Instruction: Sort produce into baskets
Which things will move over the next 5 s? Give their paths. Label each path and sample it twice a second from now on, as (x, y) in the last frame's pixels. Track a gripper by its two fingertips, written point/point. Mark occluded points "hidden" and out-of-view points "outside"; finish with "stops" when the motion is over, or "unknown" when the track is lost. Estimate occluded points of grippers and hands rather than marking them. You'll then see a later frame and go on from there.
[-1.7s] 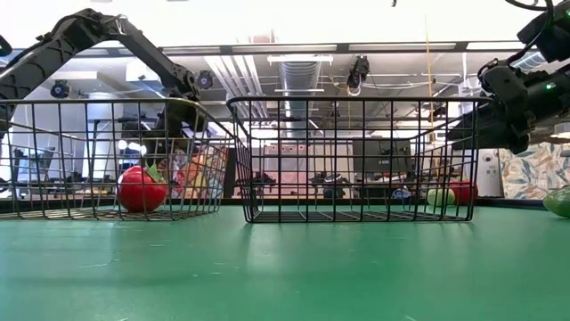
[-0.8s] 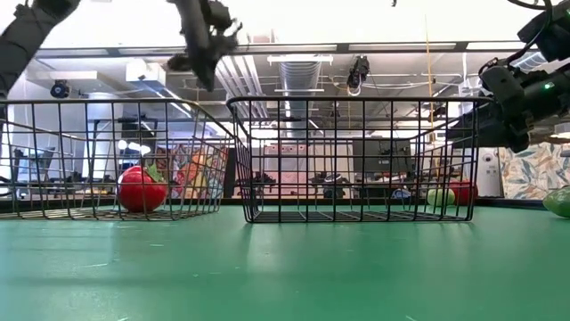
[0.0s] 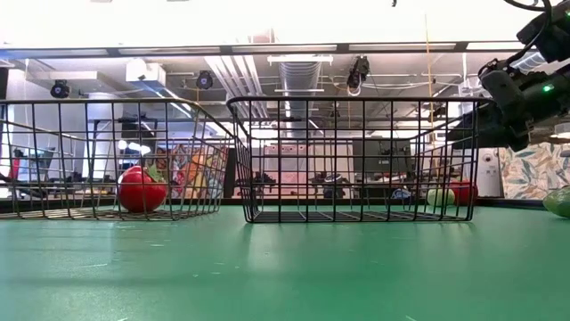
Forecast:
black wire basket: hidden hidden hidden (30, 138) (30, 123) (47, 124) (60, 131) (65, 132) (66, 132) (78, 136) (97, 142)
robot's left gripper: outside outside outside outside outside outside (16, 27)/outside (196, 60)/(192, 59) outside (49, 140)/(26, 135) (126, 90)/(123, 89)
robot's right gripper: (451, 139)/(455, 146) (451, 140)/(456, 147) (450, 139)/(456, 148) (450, 139)/(456, 148) (453, 142)/(457, 153) (455, 153)/(460, 163) (456, 159)/(462, 168) (454, 156)/(460, 167) (464, 163)/(468, 175) stops

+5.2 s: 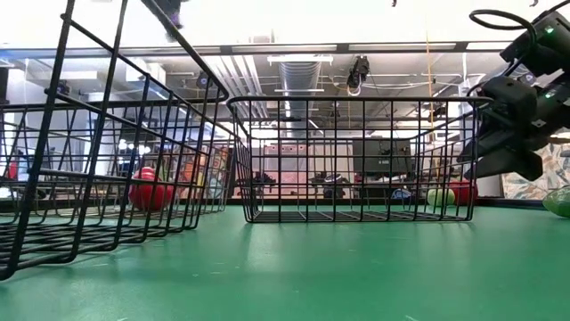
robot's left gripper: (175, 44)/(183, 33) (196, 86)/(214, 85) (150, 144)/(173, 148) (142, 180)/(168, 182) (136, 192)/(162, 195) (134, 202)/(159, 207) (139, 200)/(159, 206) (161, 176)/(175, 179) (229, 76)/(239, 67) outside outside
robot's right gripper: (463, 162)/(469, 176) (457, 156)/(461, 170) (446, 158)/(450, 169) (425, 140)/(429, 152) (423, 147)/(428, 158) (425, 147)/(428, 158) (426, 148)/(428, 158) (430, 134)/(434, 138) (422, 106)/(426, 115) (419, 70)/(421, 86) (396, 23)/(395, 46)

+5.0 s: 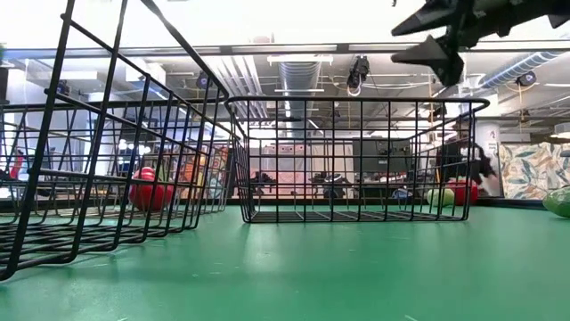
black wire basket: (356, 159) (356, 159) (356, 159) (356, 159) (356, 159) (356, 159) (356, 159) (356, 159) (356, 159) (329, 167) (333, 160)
green cucumber: (559, 202) (559, 202) (559, 202) (559, 202) (559, 202) (557, 198) (537, 121) (399, 41) (360, 152) (358, 177) (350, 161)
robot's left gripper: outside outside outside outside outside outside outside outside outside outside (203, 48)/(237, 5)
robot's right gripper: (396, 23)/(395, 46) (428, 14)/(417, 39) (568, 52)/(550, 81) outside outside outside outside (389, 27)/(393, 44) (354, 146)/(353, 149) (350, 166)/(356, 171) (333, 150)/(349, 162)

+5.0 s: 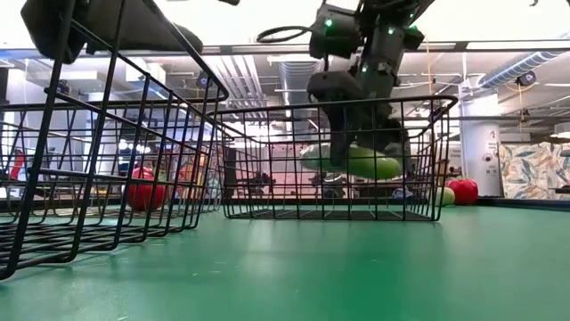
black wire basket: (100, 143) (106, 143) (113, 144) (121, 145) stops
green cucumber: (350, 161) (349, 182) (348, 198) stops
green cucumber: hidden hidden hidden hidden hidden hidden hidden hidden (369, 53) (351, 134) (349, 176)
robot's left gripper: (203, 48)/(237, 5) (209, 86)/(244, 44) (227, 26)/outside outside outside outside outside outside outside outside outside
robot's right gripper: (333, 150)/(349, 162) (342, 158)/(368, 169) outside/(391, 12) outside outside outside outside outside (368, 58)/(368, 65) (362, 135)/(358, 138) (364, 167)/(360, 170)

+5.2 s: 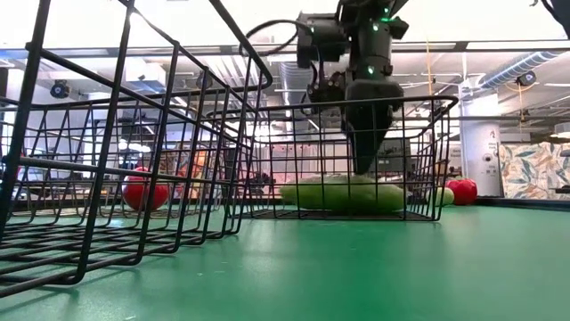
robot's left gripper: outside outside outside outside outside outside outside outside outside (560, 82)/outside (529, 123)/outside
robot's right gripper: (359, 162)/(355, 165) (435, 18)/(421, 45) outside outside outside outside outside outside outside outside outside

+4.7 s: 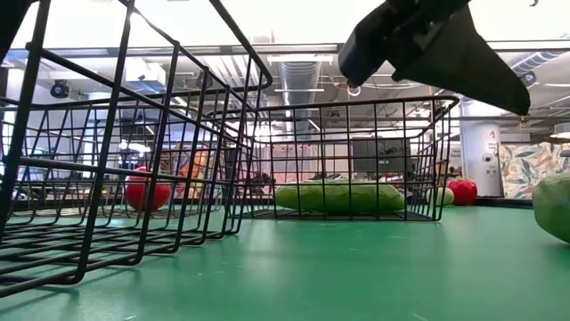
black wire basket: (123, 145) (123, 145) (123, 145) (123, 145) (123, 145) (123, 145) (123, 145) (120, 146) (117, 146) (114, 146) (95, 145)
green pear-shaped fruit: (555, 207) (544, 209) (524, 209) (524, 211) (527, 167) (533, 12) hidden hidden hidden (5, 210) hidden
robot's left gripper: (544, 104)/outside (510, 153)/outside (476, 184)/outside (472, 243)/outside (526, 212)/outside outside outside (15, 145)/(12, 142) (10, 232)/(30, 231) outside/(26, 230) outside
robot's right gripper: outside outside outside/(540, 165) outside/(539, 162) outside/(543, 146) (536, 30)/(504, 62) (540, 22)/(507, 56) (553, 23)/(515, 58) (563, 25)/(522, 61) outside outside

